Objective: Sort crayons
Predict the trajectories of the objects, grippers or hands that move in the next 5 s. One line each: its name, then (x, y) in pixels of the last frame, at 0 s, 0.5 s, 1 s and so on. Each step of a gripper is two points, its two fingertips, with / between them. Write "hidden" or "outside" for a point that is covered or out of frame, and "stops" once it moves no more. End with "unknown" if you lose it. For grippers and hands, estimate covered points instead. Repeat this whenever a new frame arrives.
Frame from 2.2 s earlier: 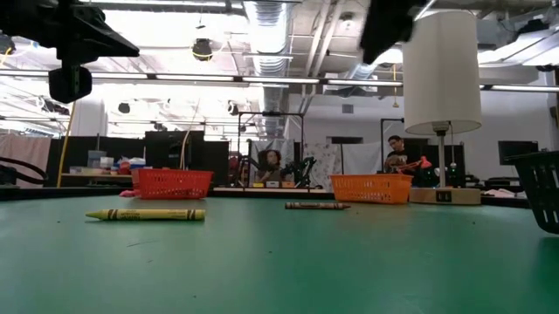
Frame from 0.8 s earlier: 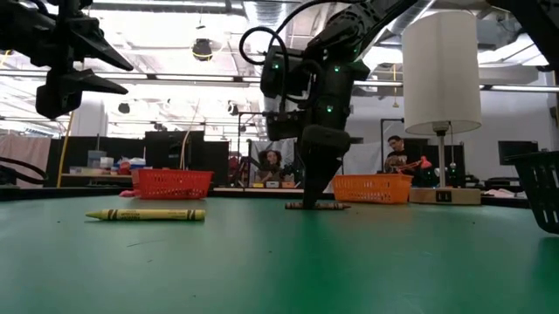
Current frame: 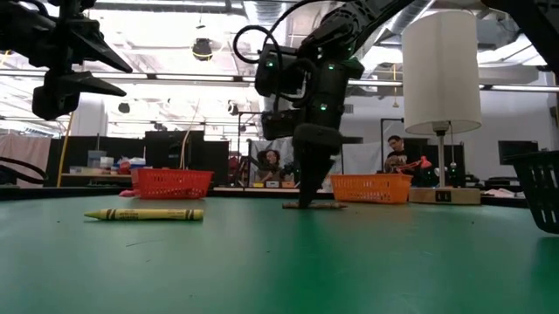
brown crayon: (314, 206) (252, 160) (198, 116) (179, 127) (174, 136) hidden hidden hidden hidden hidden hidden
robot's left gripper: (126, 92)/(131, 73) (123, 92)/(128, 72) (122, 95)/(126, 76) (121, 96)/(126, 77) (122, 98)/(127, 79) (121, 100)/(126, 81) (121, 100)/(126, 81) (119, 99)/(124, 81) (118, 99)/(122, 80) (113, 99)/(116, 80) (110, 103)/(113, 84)
robot's right gripper: (303, 208)/(303, 208) (242, 154)/(242, 154) (196, 97)/(196, 97) (171, 119)/(171, 119) (178, 134)/(178, 134) (191, 147)/(191, 147) (191, 148)/(196, 150) (191, 82)/(195, 86) (192, 21)/(194, 29) (136, 68)/(141, 75) (128, 142)/(135, 145)

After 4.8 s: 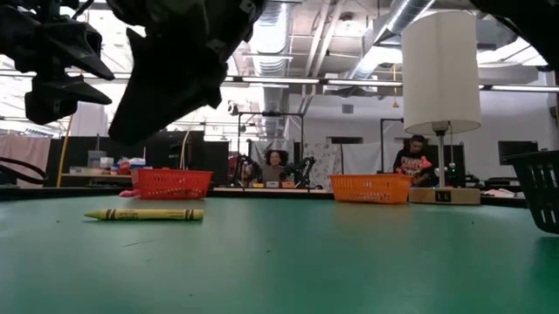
yellow-green crayon: (145, 215) (145, 215) (145, 215) (145, 215) (146, 215) (165, 186) (260, 109) (363, 57) hidden hidden hidden
robot's left gripper: (111, 101)/(113, 82) (109, 105)/(112, 86) (109, 106)/(112, 87) (108, 107)/(110, 88) (106, 108)/(108, 90) (105, 108)/(108, 90) (103, 110)/(104, 91) (101, 113)/(103, 95) (106, 113)/(108, 96) (106, 113)/(110, 96) (109, 115)/(113, 98)
robot's right gripper: (117, 128)/(125, 132) (129, 177)/(138, 178) (139, 189)/(152, 188) (155, 223)/(165, 219) (174, 231)/(175, 230) (174, 191)/(175, 191) (251, 115)/(251, 115) outside outside stops

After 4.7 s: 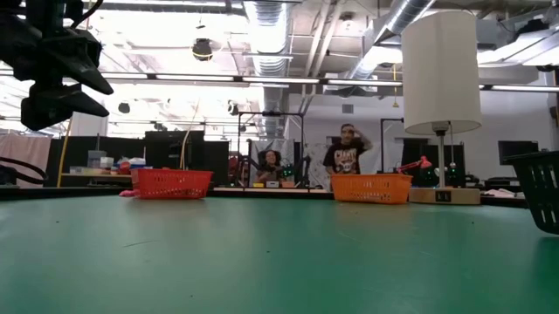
robot's left gripper: (107, 113)/(111, 96) (110, 117)/(115, 101) (110, 118)/(116, 102) (111, 117)/(118, 101) (113, 114)/(121, 97) (92, 117)/(98, 98) (110, 71)/(108, 46) outside outside outside outside
robot's right gripper: outside outside outside outside outside outside outside outside outside outside (453, 25)/(440, 40)

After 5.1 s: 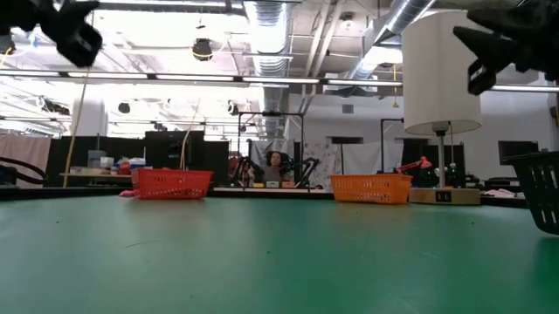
robot's left gripper: (95, 4)/outside (102, 44)/(79, 20) (110, 69)/(93, 46) (108, 60)/(84, 48) (121, 76)/(101, 66) (129, 84)/(113, 72) stops
robot's right gripper: (452, 26)/(440, 42) (451, 41)/(439, 54) (451, 77)/(440, 88) (449, 79)/(439, 88) (450, 83)/(439, 91) stops

